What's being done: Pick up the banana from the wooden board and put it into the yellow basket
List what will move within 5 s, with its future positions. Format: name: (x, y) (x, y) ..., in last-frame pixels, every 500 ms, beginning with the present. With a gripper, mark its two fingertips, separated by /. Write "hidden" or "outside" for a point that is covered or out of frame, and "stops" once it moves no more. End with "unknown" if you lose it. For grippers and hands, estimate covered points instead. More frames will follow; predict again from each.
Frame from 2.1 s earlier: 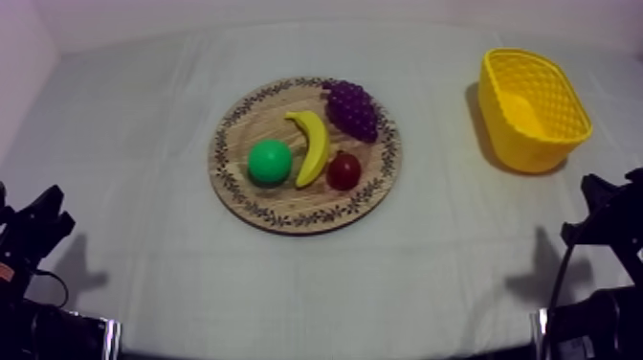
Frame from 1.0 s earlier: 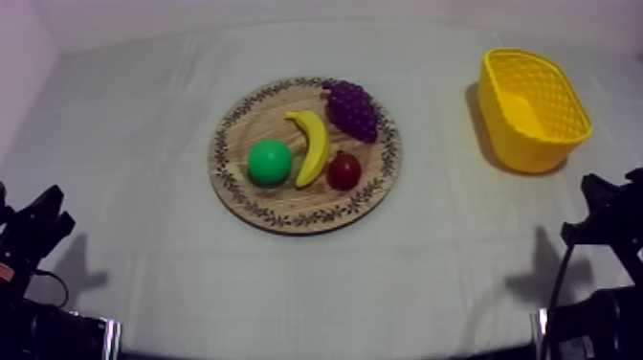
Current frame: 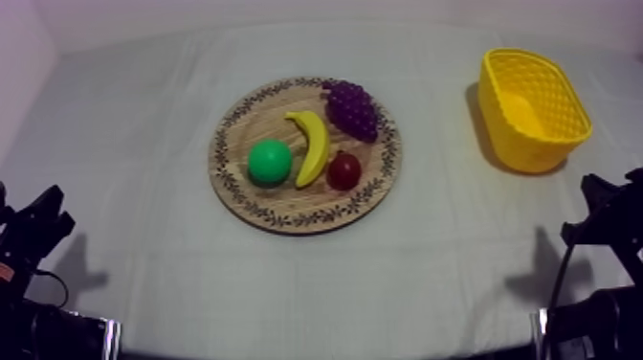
robot's right gripper: (587, 180)/(588, 180) (587, 180)/(588, 180) (584, 181)/(585, 181) (597, 136)/(598, 136) (614, 20)/(615, 20) outside outside outside outside outside (320, 2)/(321, 2)

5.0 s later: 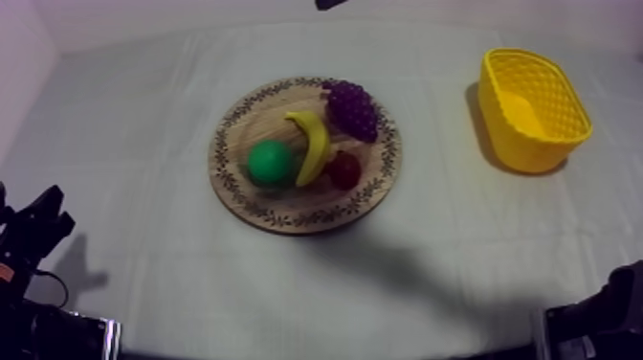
yellow banana: (314, 147) (314, 147) (314, 147) (314, 147) (314, 147) (314, 147) (314, 147) (314, 142) (338, 105) (428, 32) (514, 13)
robot's right gripper: (320, 2)/(321, 2) (310, 19)/(311, 19) (313, 29)/(331, 24) (293, 42)/(351, 28) (289, 79)/(340, 63) (288, 118)/(331, 103) (298, 139)/(336, 125) (306, 141)/(327, 133) (311, 102)/(336, 94) outside outside

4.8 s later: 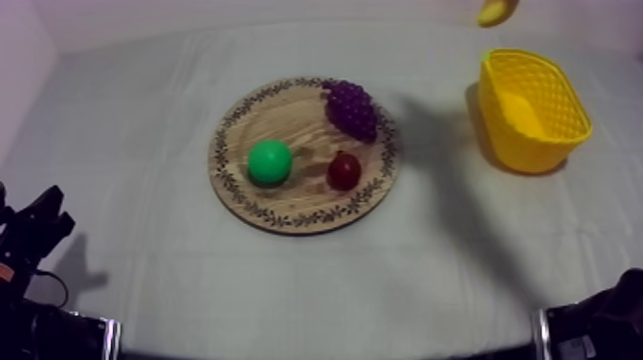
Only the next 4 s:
yellow banana: (505, 0) (527, 33) (550, 66) (536, 99) (529, 108) (524, 112) stops
robot's right gripper: outside (548, 2)/(570, 3) (542, 55)/(562, 56) (524, 81)/(557, 81) (557, 63)/(564, 64) (594, 109)/(595, 109) (585, 175)/(586, 175) stops

